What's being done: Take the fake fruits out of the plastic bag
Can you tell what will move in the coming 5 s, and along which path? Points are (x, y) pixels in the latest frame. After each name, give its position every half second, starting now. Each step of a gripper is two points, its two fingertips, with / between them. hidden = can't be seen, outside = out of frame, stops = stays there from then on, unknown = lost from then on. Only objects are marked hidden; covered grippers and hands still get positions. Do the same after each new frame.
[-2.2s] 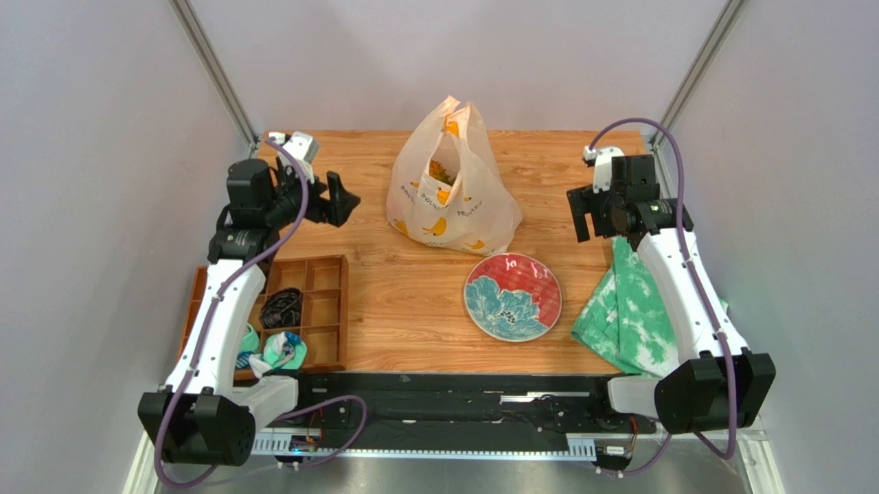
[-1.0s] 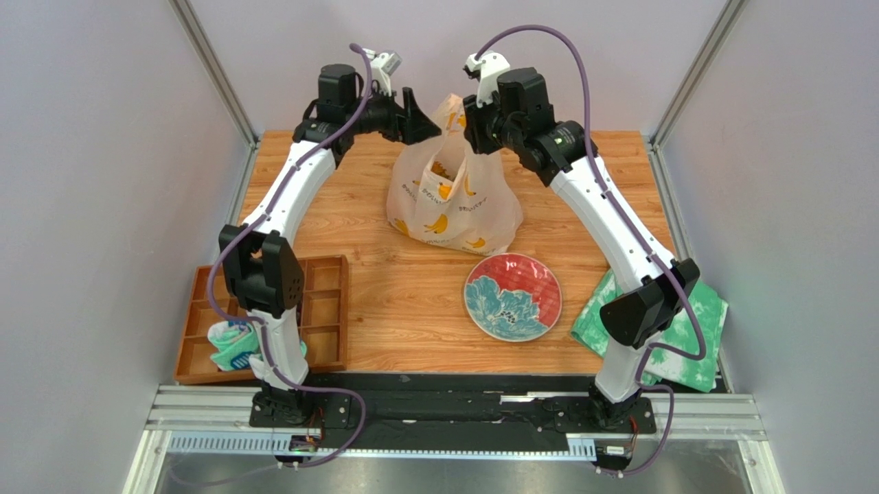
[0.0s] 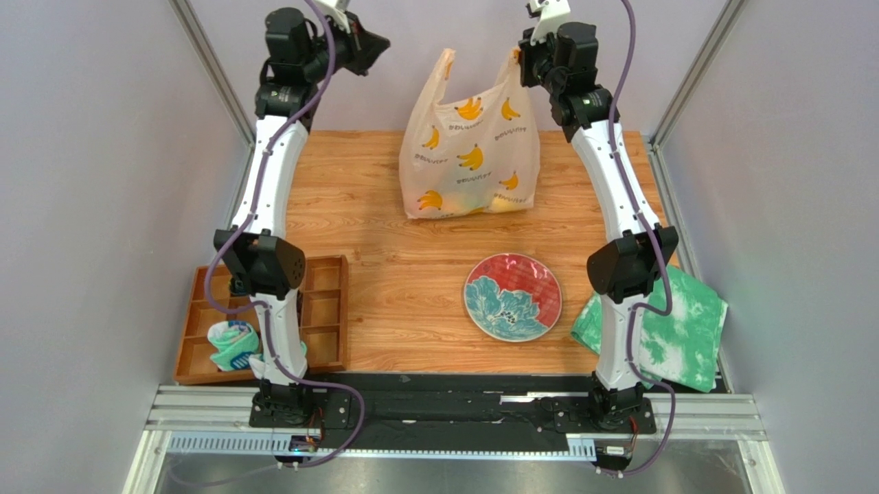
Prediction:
banana-print plastic bag: (470, 145) (480, 159) (485, 172) (485, 172) (479, 159) (458, 125) (449, 216) (446, 232) (437, 240) stops
toy pineapple: hidden hidden hidden hidden hidden hidden (431, 210) (423, 244) (412, 249) (413, 252) (420, 248)
yellow mango: (504, 203) hidden hidden hidden hidden (494, 181) (464, 212) hidden hidden (460, 235) hidden
robot's left gripper: (391, 41)/(391, 41) (401, 157)/(415, 173) (440, 139)/(463, 163) (497, 121)/(518, 143) (499, 115)/(499, 115) (432, 31)/(432, 31) (408, 219)/(408, 219) (397, 248)/(397, 248) (387, 249)/(387, 249) (386, 263)/(386, 263) (385, 262)/(385, 262)
robot's right gripper: (520, 56)/(520, 56) (536, 170)/(536, 170) (535, 190)/(535, 190) (542, 184)/(542, 184) (543, 179)/(543, 179) (535, 60)/(535, 60) (529, 226)/(559, 214) (471, 185)/(479, 172) (445, 264)/(445, 264) (461, 268)/(463, 265) (459, 248)/(463, 236)

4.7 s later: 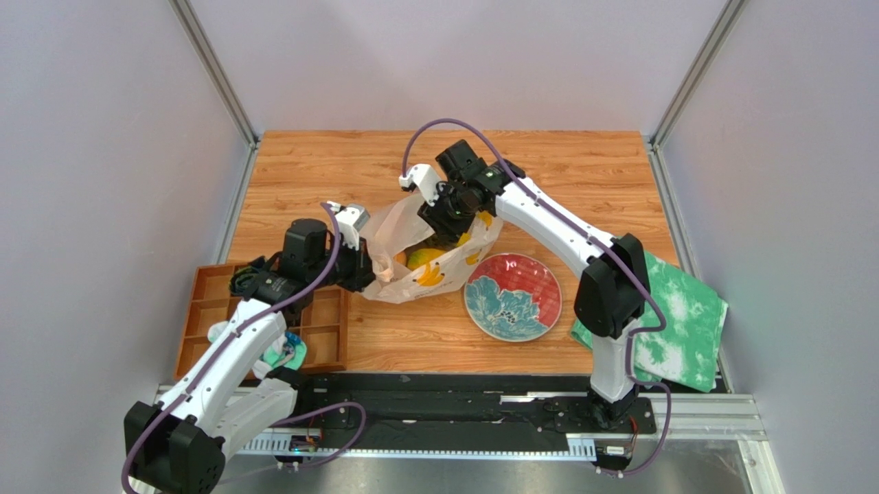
banana-print plastic bag: (430, 248) (446, 244) (445, 240) (444, 236) (449, 240) (456, 247) (450, 254) (442, 260) (437, 265) (437, 264) (440, 255)
orange-green mango: (426, 258) (433, 258) (434, 257) (434, 253) (434, 255) (436, 262) (437, 267) (435, 270) (437, 273) (431, 261) (450, 264)
toy pineapple: (416, 250) (423, 247) (428, 239) (430, 236) (430, 240) (432, 244) (434, 254) hidden hidden hidden (420, 248)
yellow mango: (466, 236) hidden (460, 242) (451, 238) (460, 234) (468, 241) hidden (470, 251) (468, 254) (469, 254) hidden
robot's left gripper: (381, 272)/(381, 272) (392, 253)/(392, 253) (404, 253)/(404, 253) (406, 253)/(406, 253) (407, 256)/(407, 256) (403, 252)/(403, 252) (392, 291)/(392, 291) (389, 295)/(389, 295) (389, 301)/(389, 301) (389, 300)/(389, 300) (397, 272)/(397, 272)
robot's right gripper: (443, 240)/(449, 229) (469, 260)/(477, 240) (463, 242)/(467, 219) (461, 241)/(460, 219) (462, 227)/(462, 223) (490, 233)/(490, 232) (470, 265)/(475, 248) (438, 269)/(443, 253) (431, 288)/(439, 261) (436, 283)/(442, 264) (446, 272)/(449, 248)

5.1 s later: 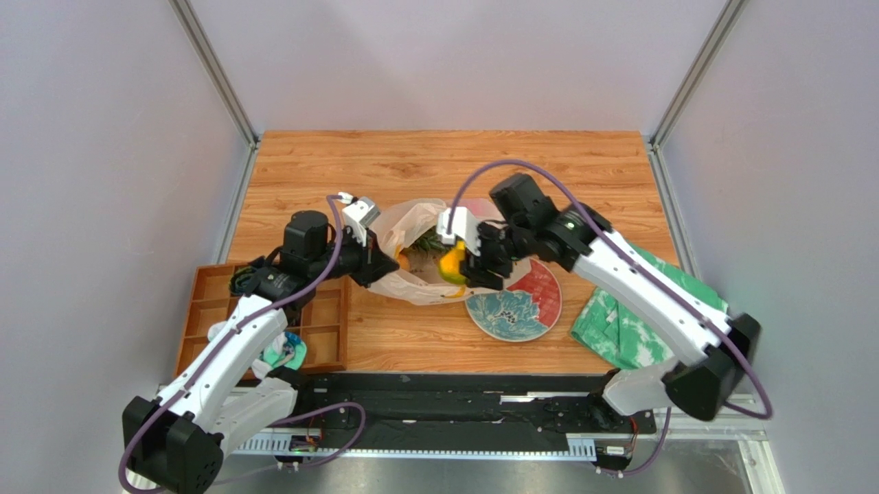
banana-print plastic bag: (441, 252) (445, 251) (442, 250) (438, 252) (422, 262) (414, 279) stops
orange-green mango: (455, 265) (521, 304) (519, 279) (526, 284) (523, 284) hidden (524, 283) stops
toy pineapple: (420, 248) (424, 246) (426, 250) (422, 246) (405, 266) (401, 274) stops
red fruit: hidden (474, 213) (474, 213) hidden (474, 217) hidden (466, 246) hidden hidden (466, 250) (465, 249)
robot's left gripper: (398, 265)/(398, 265) (398, 260)/(398, 260) (398, 259)/(398, 259) (394, 273)/(394, 273) (366, 288)/(366, 288) (363, 295)/(363, 295) (361, 278)/(361, 278) (360, 277)/(360, 277) (364, 278)/(364, 278) (371, 281)/(371, 281) (374, 280)/(374, 280)
robot's right gripper: (468, 284)/(470, 259) (535, 320)/(538, 298) (521, 290)/(532, 267) (478, 268)/(487, 235) (429, 331)/(434, 312) (405, 284)/(414, 258) (402, 252)/(405, 231) (388, 284)/(388, 276) (418, 274)/(420, 255) stops

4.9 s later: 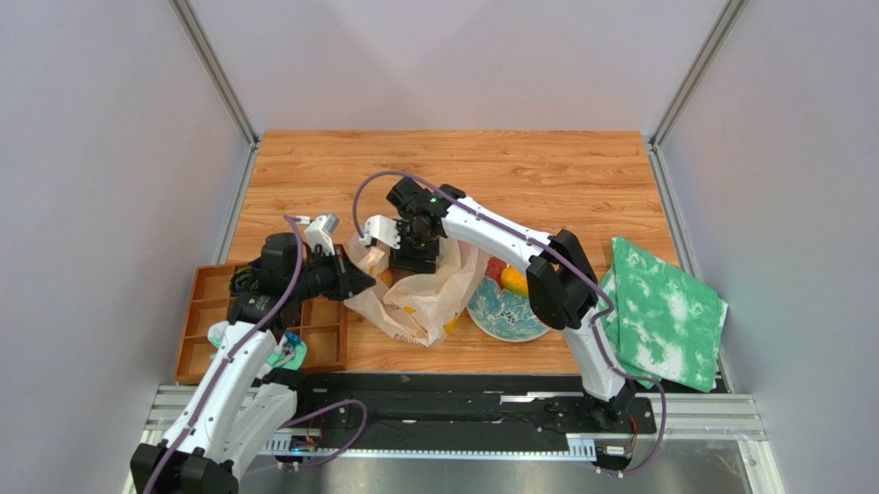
banana-print plastic bag: (413, 285) (413, 284) (415, 281) (428, 271) (417, 255) (411, 246) (411, 247) (411, 248) (411, 248) (413, 252) (412, 271)
orange-green mango: (523, 283) (523, 283) (523, 283) (525, 283) (525, 283) (525, 283) (525, 285) (526, 296) (528, 305) (528, 318) (527, 320)
toy pineapple: (396, 273) (396, 270) (396, 266) (404, 258) (419, 231) (473, 217) (526, 241) (529, 259) (529, 269) (523, 283) (520, 295)
red fruit: (466, 250) (464, 247) (463, 243) hidden hidden (446, 241) (445, 240) (445, 240) (445, 240) (445, 241) hidden
robot's left gripper: (374, 280)/(374, 280) (374, 281)/(374, 281) (375, 276)/(375, 276) (368, 248)/(368, 248) (361, 218)/(361, 218) (359, 208)/(359, 208) (356, 210)/(356, 210) (357, 215)/(357, 215) (358, 217)/(358, 217) (362, 224)/(362, 224) (353, 261)/(353, 261)
robot's right gripper: (422, 273)/(422, 250) (415, 263)/(416, 254) (413, 258)/(413, 257) (415, 249)/(415, 249) (421, 227)/(421, 226) (516, 175)/(516, 175) (542, 241)/(542, 241) (541, 255)/(541, 255) (533, 244)/(541, 226) (467, 196)/(477, 169) (412, 279)/(414, 273)

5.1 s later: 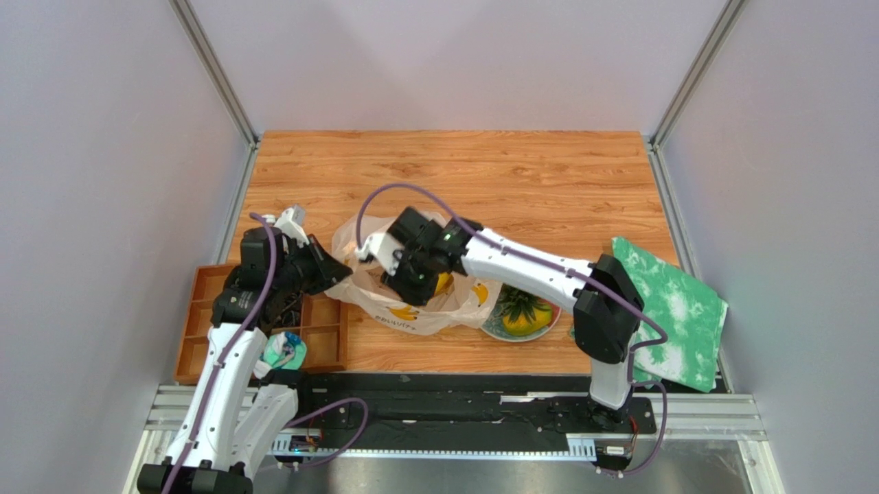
banana-print plastic bag: (412, 274) (407, 279) (405, 280) (407, 276) (410, 273) (406, 261) (400, 248) (402, 241) (401, 243) (414, 259) (403, 269)
toy pineapple: (519, 296) (516, 296) (516, 296) (516, 296) (518, 293) (523, 295) (526, 296) (540, 295) (540, 287) stops
yellow mango: (438, 283) (433, 284) (433, 285) (437, 281) (413, 253) (443, 307) (464, 311) (489, 302) stops
peach: hidden hidden hidden (404, 277) (394, 273) (398, 263) hidden hidden hidden (404, 257) hidden
red fruit: hidden hidden (460, 237) hidden hidden (450, 233) hidden hidden (438, 225) hidden (449, 228)
robot's left gripper: (350, 270)/(350, 270) (340, 293)/(340, 293) (339, 299)/(339, 299) (344, 299)/(344, 299) (354, 277)/(354, 277) (355, 239)/(355, 239) (352, 212)/(352, 212) (350, 211)/(350, 211) (348, 226)/(348, 226) (349, 268)/(349, 268) (333, 291)/(333, 291)
robot's right gripper: (408, 306)/(410, 299) (395, 297)/(416, 268) (412, 288)/(437, 266) (434, 284)/(453, 272) (419, 284)/(433, 268) (465, 324)/(463, 300) (487, 330)/(489, 308) (484, 318)/(497, 292) (459, 290)/(468, 252) (400, 267)/(401, 264) (386, 306)/(398, 286)

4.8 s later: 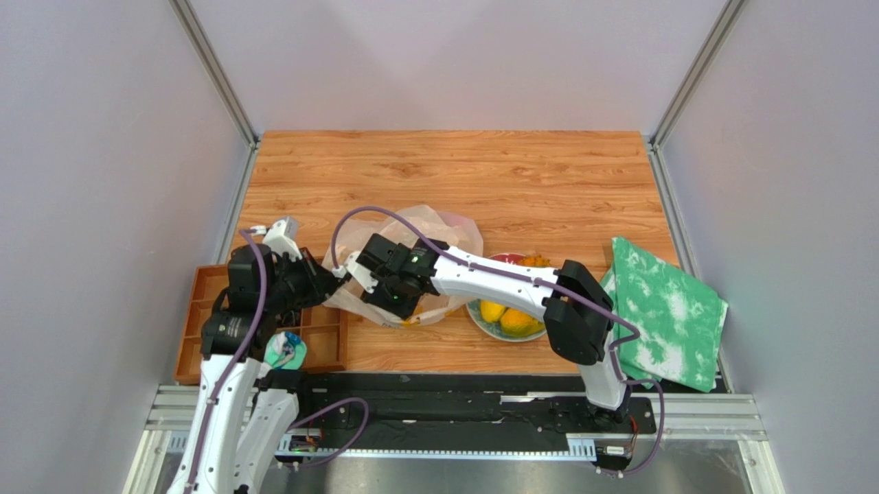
banana-print plastic bag: (405, 266) (398, 276) (393, 279) (391, 277) (393, 280) (394, 277) (389, 272) (388, 271) (390, 268) stops
peach: hidden (400, 283) (393, 284) (390, 281) hidden hidden (488, 247) (499, 250) (505, 257) stops
red fruit: (452, 225) (444, 233) (437, 235) (434, 234) hidden hidden (428, 231) stops
robot's left gripper: (342, 279)/(342, 279) (327, 302)/(327, 302) (329, 300)/(329, 300) (332, 301)/(332, 301) (336, 296)/(336, 296) (337, 268)/(337, 268) (324, 272)/(324, 272) (321, 269)/(321, 269) (324, 262)/(324, 262) (330, 255)/(330, 255) (337, 242)/(337, 242)
robot's right gripper: (397, 318)/(400, 311) (381, 289)/(404, 265) (377, 288)/(403, 260) (384, 279)/(395, 266) (374, 271)/(390, 252) (426, 270)/(438, 244) (475, 243)/(492, 227) (491, 246)/(509, 234) (490, 263)/(515, 245) (482, 242)/(511, 222) (452, 229)/(477, 204)

